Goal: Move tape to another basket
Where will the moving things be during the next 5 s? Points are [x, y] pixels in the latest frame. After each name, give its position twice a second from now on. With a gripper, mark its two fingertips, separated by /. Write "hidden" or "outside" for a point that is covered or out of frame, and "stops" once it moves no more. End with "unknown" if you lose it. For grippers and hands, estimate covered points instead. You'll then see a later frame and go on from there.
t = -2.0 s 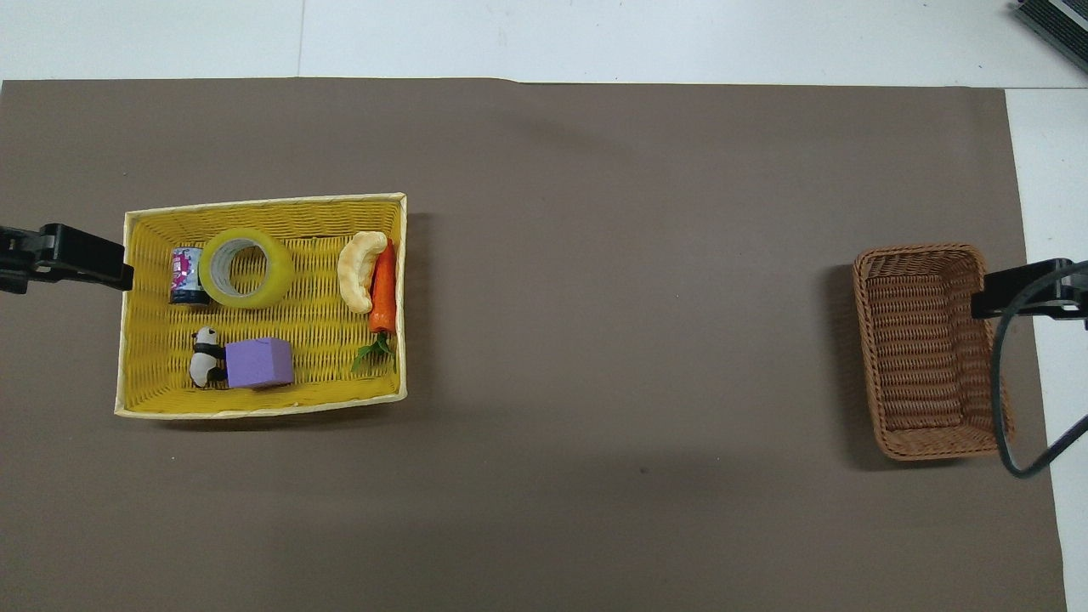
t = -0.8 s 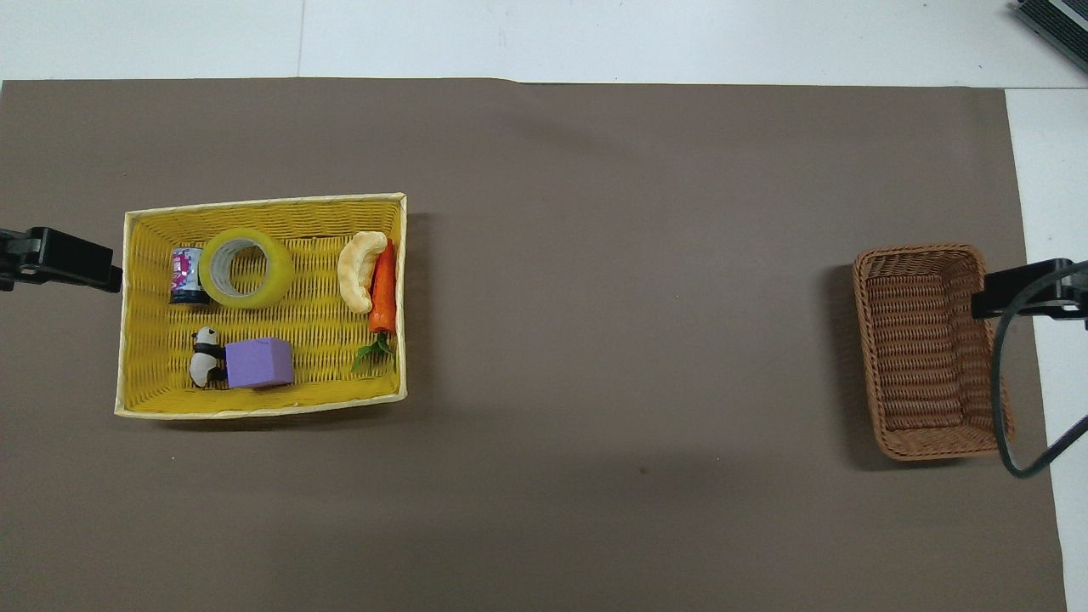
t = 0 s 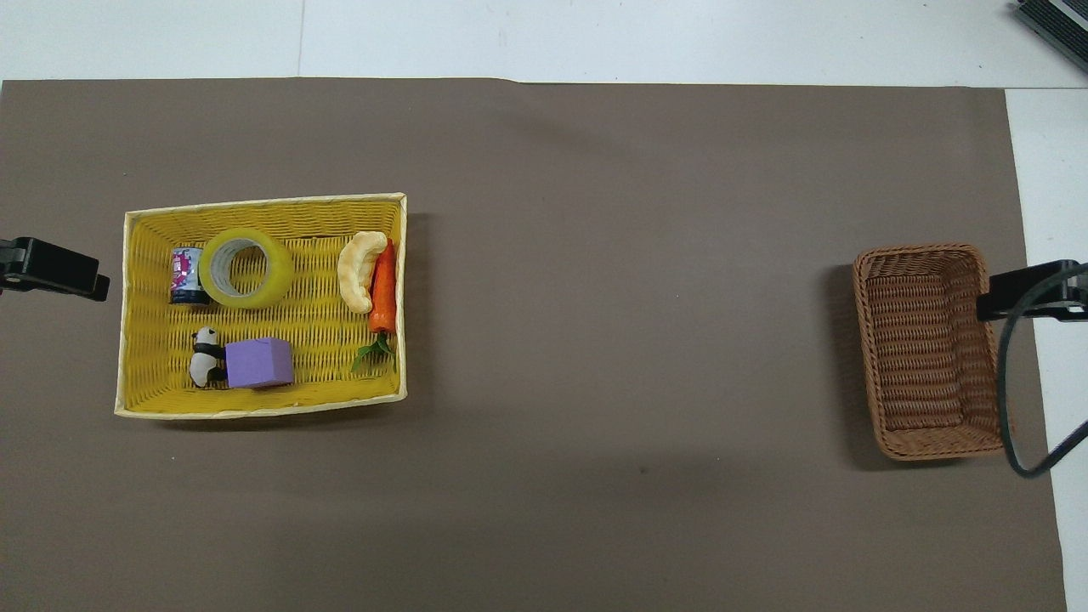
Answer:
yellow tape roll: [247, 269] [247, 269] [247, 269] [247, 269] [247, 269] [247, 269] [249, 270] [247, 282] [211, 255] [255, 238] [390, 270]
robot's left gripper: [94, 287]/outside [100, 297]/[12, 277] [135, 286]/[55, 265] [178, 269]/[106, 251] [214, 269]/[166, 257] [228, 275]/[192, 266] [235, 280]/[202, 272] [227, 278]/[214, 275] [187, 252]/[172, 250] [222, 242]/[205, 244] [363, 273]/[346, 276]
robot's right gripper: outside/[983, 308] outside/[983, 308] outside/[983, 308] outside/[983, 308] outside/[983, 308] outside/[983, 308] outside/[983, 308] outside/[983, 308] [1084, 330]/[977, 320] [1031, 327]/[934, 318] [855, 310]/[772, 305]

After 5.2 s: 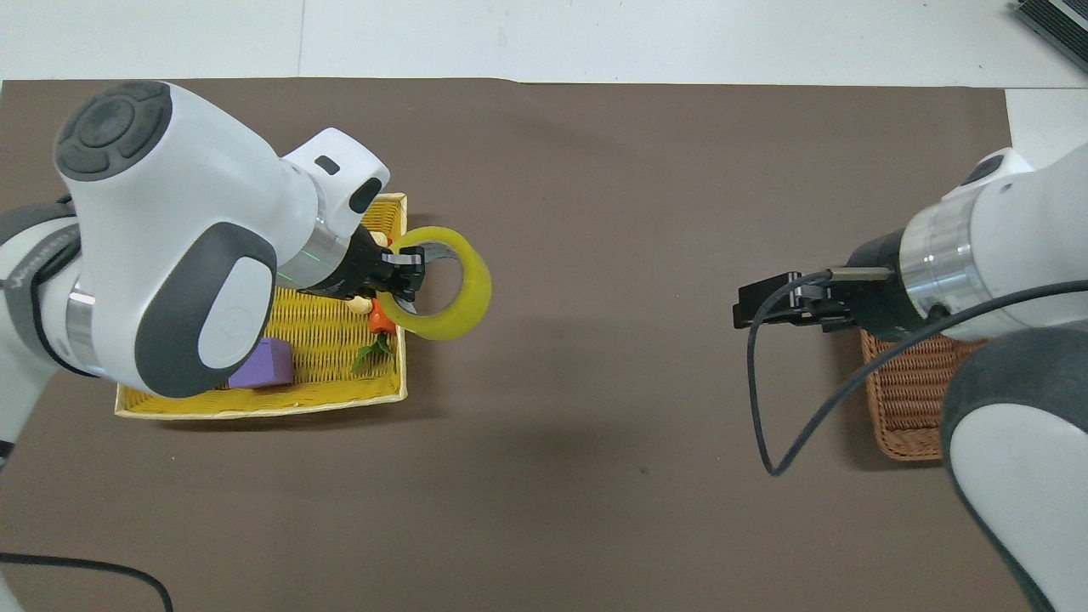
yellow tape roll: [435, 282] [552, 325] [643, 358] [662, 345] [669, 333] [674, 330] [703, 318] [798, 314] [910, 313] [928, 331] [933, 342]
robot's left gripper: [407, 289]/[390, 291] [535, 332]/[519, 334] [620, 365]/[603, 367] [637, 344]/[620, 347] [643, 339]/[627, 343] [654, 314]/[598, 332] [571, 258]/[508, 295] [391, 238]/[329, 277] [234, 236]/[160, 253] [110, 288]/[14, 282] [68, 306]/outside
robot's right gripper: [820, 320]/[739, 316] [727, 343]/[656, 332] [712, 353]/[645, 337] [727, 355]/[663, 340] [695, 354]/[672, 349] [686, 351]/[686, 351] [703, 341]/[703, 341] [864, 313]/[864, 313] [937, 315]/[937, 315] [932, 341]/[932, 341] [947, 353]/[926, 349]

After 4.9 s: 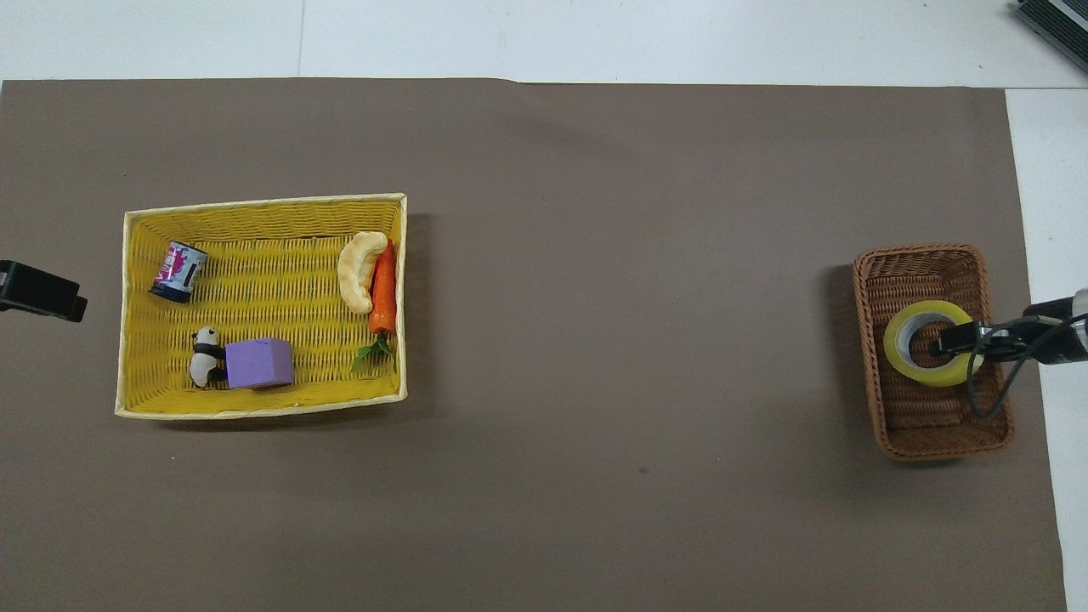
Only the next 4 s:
robot's right gripper: [943, 352]/[927, 348] [972, 336]/[929, 329] [973, 287]/[913, 282] [1009, 270]/[938, 270] [984, 302]/[903, 290] [975, 321]/[885, 302] outside/[1001, 311] [1077, 325]/[969, 310] [1076, 330]/[971, 313]

